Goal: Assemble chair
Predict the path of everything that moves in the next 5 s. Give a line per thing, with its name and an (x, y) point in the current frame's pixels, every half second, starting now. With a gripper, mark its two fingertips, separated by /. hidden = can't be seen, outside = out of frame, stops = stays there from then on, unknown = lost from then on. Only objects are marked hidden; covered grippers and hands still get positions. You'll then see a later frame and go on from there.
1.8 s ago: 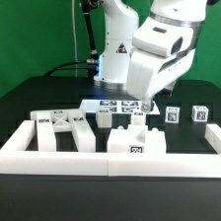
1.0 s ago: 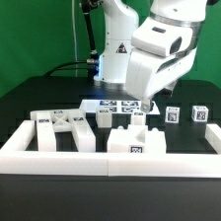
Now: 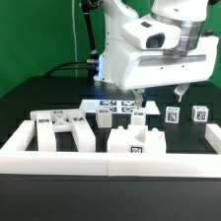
white chair seat: (137, 142) (137, 142) (137, 142) (137, 142) (137, 142) (137, 142) (137, 143) (138, 143) (137, 144) (145, 144) (165, 145)
gripper: (144, 107)/(171, 102) (144, 104)/(176, 104) (144, 103)/(178, 105) (144, 103)/(178, 105) (156, 118)/(191, 115) (151, 122)/(186, 119) (143, 140)/(178, 137) (142, 144)/(172, 141) (158, 143)/(160, 143) (158, 143)/(160, 143) (196, 145)/(198, 144)

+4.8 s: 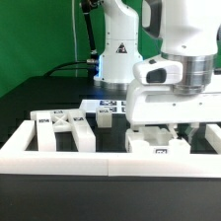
white chair seat: (158, 144) (175, 146) (192, 148) stops
gripper: (179, 144)/(180, 144) (211, 142)/(213, 142) (211, 141)/outside (194, 137)/outside (154, 121)/(187, 117) (123, 114)/(155, 111) (119, 111)/(152, 110) (121, 112)/(153, 111) (124, 113)/(156, 111) (124, 116)/(155, 114) (122, 123)/(153, 121)

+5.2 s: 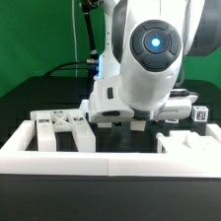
white chair leg: (138, 120) (139, 120) (144, 117) (164, 104) (178, 97) (184, 100) (194, 103) (201, 103) (205, 105) (208, 108) (210, 115)
gripper: (121, 124)/(151, 122) (129, 124)/(144, 123) (133, 124)/(147, 123) (157, 105)/(173, 103) (163, 106)/(179, 104) (176, 99)/(193, 97) (190, 91)/(208, 89) (192, 94)/(210, 93) (195, 93)/(212, 92) (202, 93)/(219, 94) (201, 102)/(217, 102)

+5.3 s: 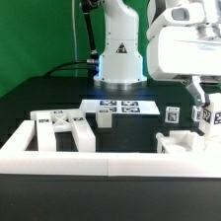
white chair leg: (214, 119) (218, 123) (216, 127) (213, 127) (213, 127) (213, 127) (213, 127) (213, 127) (213, 127) (214, 127) (216, 127)
gripper: (208, 105)/outside (213, 108)/outside (211, 115)/outside (205, 123)/(219, 123) (197, 123)/outside (197, 108)/outside (199, 113)/outside (199, 116)/outside (203, 115)/outside (206, 114)/outside (211, 114)/outside

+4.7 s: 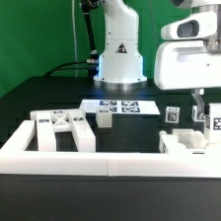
gripper: (208, 114)/outside (210, 114)/outside (211, 113)/outside (202, 114)/outside (204, 116)/outside (207, 117)/outside (213, 116)/outside (211, 116)/outside (209, 115)/outside (211, 115)/outside (203, 116)/outside

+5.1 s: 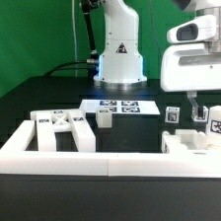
gripper: (204, 116)/outside (207, 117)/outside (209, 118)/outside (214, 116)/outside (211, 116)/outside (212, 116)/outside (202, 115)/outside (203, 118)/outside (208, 119)/outside (215, 118)/outside (212, 118)/outside

